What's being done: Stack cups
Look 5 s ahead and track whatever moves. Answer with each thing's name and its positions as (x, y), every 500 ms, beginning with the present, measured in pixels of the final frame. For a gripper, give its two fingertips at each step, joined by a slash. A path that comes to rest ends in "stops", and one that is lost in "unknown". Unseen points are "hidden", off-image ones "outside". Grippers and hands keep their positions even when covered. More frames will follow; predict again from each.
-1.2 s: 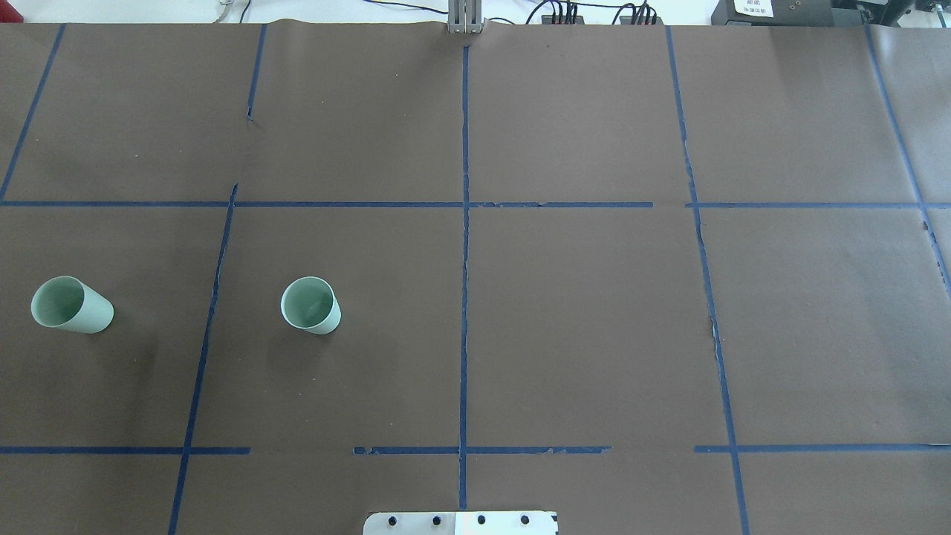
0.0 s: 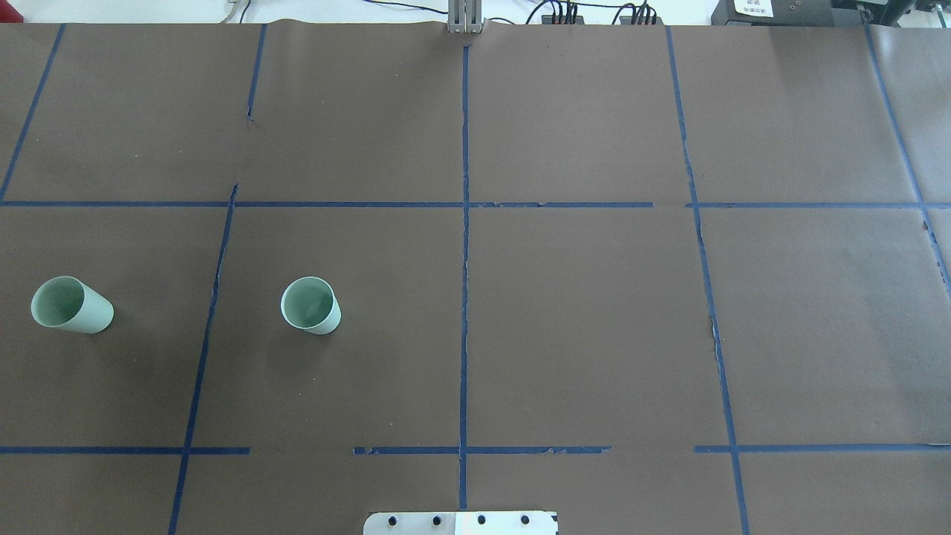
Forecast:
pale green cup: (71, 305) (71, 305) (71, 305) (71, 305) (71, 305) (73, 299) (77, 274) (83, 230) (171, 239) (260, 266) (281, 271)
robot's left gripper: outside outside outside/(26, 262) outside/(54, 283) (24, 299)/(67, 297) (50, 295)/(58, 295) (29, 282)/(30, 282) (26, 227)/(28, 227) (147, 245)/(149, 244) (244, 276)/(245, 275) (262, 280)/(264, 279)

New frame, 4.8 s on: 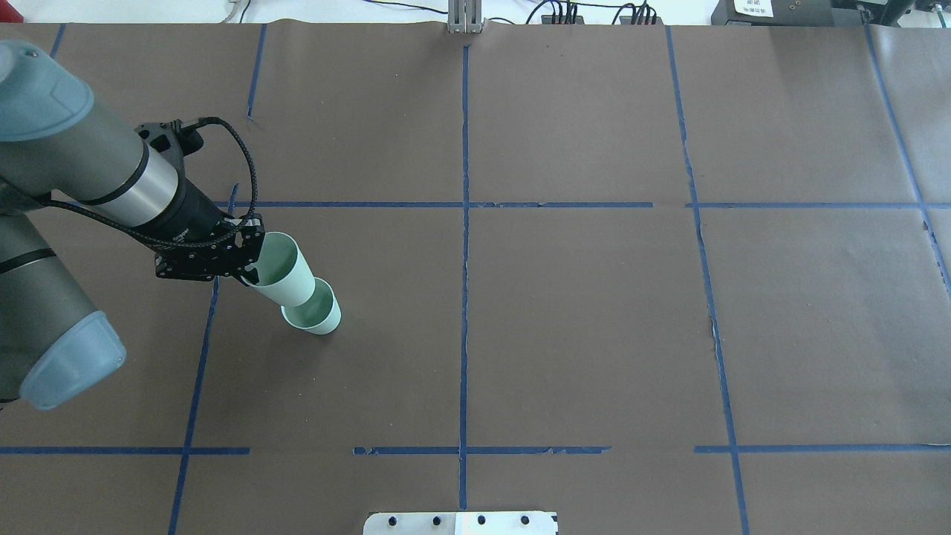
pale green cup: (278, 269) (285, 273) (293, 280) (302, 292) (308, 300) stops
robot's left gripper: (257, 278)/(259, 278) (262, 281)/(264, 280) (257, 284)/(271, 279) (234, 285)/(289, 266) (165, 217)/(230, 204) outside/(52, 147) outside outside outside outside outside

